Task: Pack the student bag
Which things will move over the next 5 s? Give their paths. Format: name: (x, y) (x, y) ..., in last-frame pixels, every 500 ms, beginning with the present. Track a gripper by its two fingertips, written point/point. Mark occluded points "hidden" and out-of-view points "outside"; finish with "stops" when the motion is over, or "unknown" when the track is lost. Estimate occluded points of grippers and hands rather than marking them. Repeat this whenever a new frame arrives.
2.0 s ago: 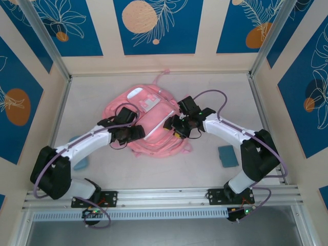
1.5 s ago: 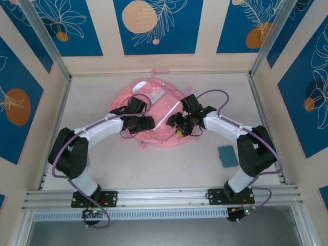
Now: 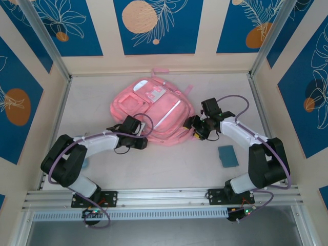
pink backpack: (153, 111) (152, 111) (148, 112) (145, 113) (145, 113) (146, 113) (146, 113) stops
robot's left gripper: (142, 143)/(145, 144) (142, 144)/(142, 144) (143, 144)/(143, 144) (155, 149)/(155, 149) (165, 145)/(165, 145) (164, 139)/(174, 140) (136, 127)/(151, 124) (130, 133)/(144, 128) (130, 139)/(144, 133) (138, 147)/(147, 137) (141, 141)/(142, 139)
robot's right gripper: (185, 127)/(194, 134) (181, 129)/(187, 134) (176, 132)/(178, 135) (171, 133)/(173, 135) (171, 132)/(173, 135) (184, 128)/(191, 133) (173, 145)/(181, 143) (163, 144)/(170, 142) (166, 144)/(166, 143) (159, 148)/(160, 148) (159, 149)/(160, 149)

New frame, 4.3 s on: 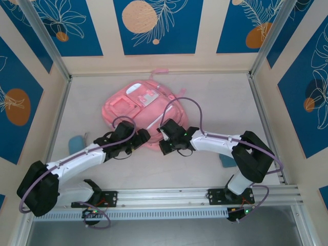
pink backpack: (146, 114) (145, 115) (146, 114) (147, 113) (146, 113) (152, 113) (166, 115) (167, 114) (167, 114) (166, 115) (164, 115)
robot's left gripper: (136, 145)/(147, 136) (140, 144)/(145, 138) (143, 139)/(143, 139) (147, 136)/(147, 136) (146, 138)/(146, 138) (143, 135)/(143, 135) (124, 125)/(130, 121) (127, 134)/(134, 126) (136, 130)/(137, 129) (136, 130)/(136, 130) (127, 131)/(131, 127)
robot's right gripper: (163, 147)/(163, 147) (158, 149)/(159, 149) (165, 145)/(165, 145) (169, 141)/(170, 141) (175, 142)/(176, 142) (179, 141)/(180, 141) (158, 152)/(159, 152) (146, 145)/(146, 145) (146, 147)/(147, 146) (171, 148)/(171, 148) (171, 144)/(171, 144)

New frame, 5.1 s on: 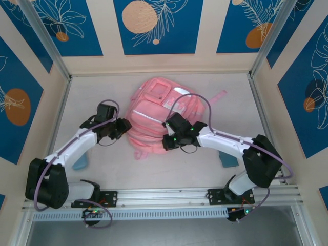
pink backpack: (164, 115) (161, 115) (158, 115) (156, 114) (160, 116) (163, 116) (163, 116) (162, 115) (165, 117) stops
robot's left gripper: (125, 132)/(130, 127) (125, 136)/(130, 131) (130, 135)/(130, 135) (129, 135)/(129, 135) (124, 137)/(132, 133) (147, 122)/(158, 129) (154, 126)/(160, 136) (153, 129)/(158, 139) (166, 135)/(170, 141) (165, 131)/(171, 140) (167, 133)/(168, 135)
robot's right gripper: (165, 144)/(165, 144) (146, 145)/(147, 145) (154, 147)/(154, 147) (183, 137)/(183, 137) (191, 130)/(198, 130) (192, 122)/(206, 125) (198, 126)/(210, 132) (187, 133)/(197, 141) (195, 129)/(204, 137) (196, 129)/(206, 137) (196, 125)/(205, 133)

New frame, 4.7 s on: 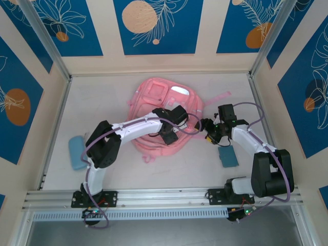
robot's left gripper: (165, 131)/(170, 140) (167, 129)/(167, 130) (163, 126)/(163, 126) (163, 126)/(163, 126) (163, 126)/(163, 126) (163, 126)/(163, 126) (164, 126)/(164, 126) (163, 126)/(163, 126) (164, 126)/(164, 126) (159, 118)/(167, 125) (163, 121)/(169, 131)
robot's right gripper: (196, 128)/(206, 137) (193, 116)/(202, 123) (182, 109)/(191, 114) (180, 115)/(187, 120) (183, 119)/(187, 121) (187, 120)/(187, 120) (189, 119)/(189, 119) (187, 120)/(187, 120) (179, 134)/(180, 134) (188, 128)/(189, 128) (196, 119)/(196, 119)

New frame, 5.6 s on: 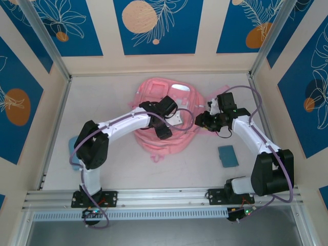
robot's left gripper: (163, 125)/(167, 135) (166, 126)/(167, 126) (166, 120)/(167, 120) (166, 119)/(166, 119) (164, 118)/(164, 118) (164, 116)/(164, 116) (164, 116)/(164, 116) (164, 116)/(164, 116) (164, 116)/(164, 116) (167, 117)/(167, 117) (168, 116)/(168, 116)
robot's right gripper: (196, 123)/(201, 125) (194, 124)/(203, 127) (186, 125)/(193, 127) (185, 126)/(190, 126) (179, 130)/(183, 129) (183, 128)/(186, 127) (183, 127)/(186, 127) (184, 127)/(186, 126) (184, 129)/(185, 129) (173, 134)/(173, 134) (185, 123)/(190, 127)

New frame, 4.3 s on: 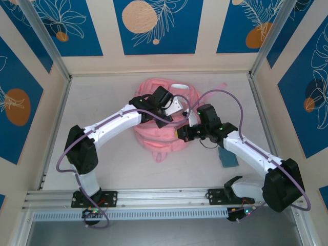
robot's left gripper: (167, 117)/(167, 117) (168, 116)/(168, 117) (168, 117)/(168, 117) (167, 117)/(168, 117) (166, 116)/(166, 116) (167, 117)/(167, 117) (165, 115)/(170, 119) (160, 131)/(167, 132) (162, 134)/(168, 134) (166, 133)/(166, 133) (153, 134)/(153, 134)
robot's right gripper: (176, 134)/(176, 134) (180, 127)/(185, 129) (184, 112)/(190, 120) (180, 112)/(185, 121) (179, 111)/(182, 119) (177, 108)/(181, 119) (174, 110)/(176, 115) (170, 114)/(172, 118) (168, 115)/(170, 118) (169, 115)/(170, 118) (174, 115)/(175, 117)

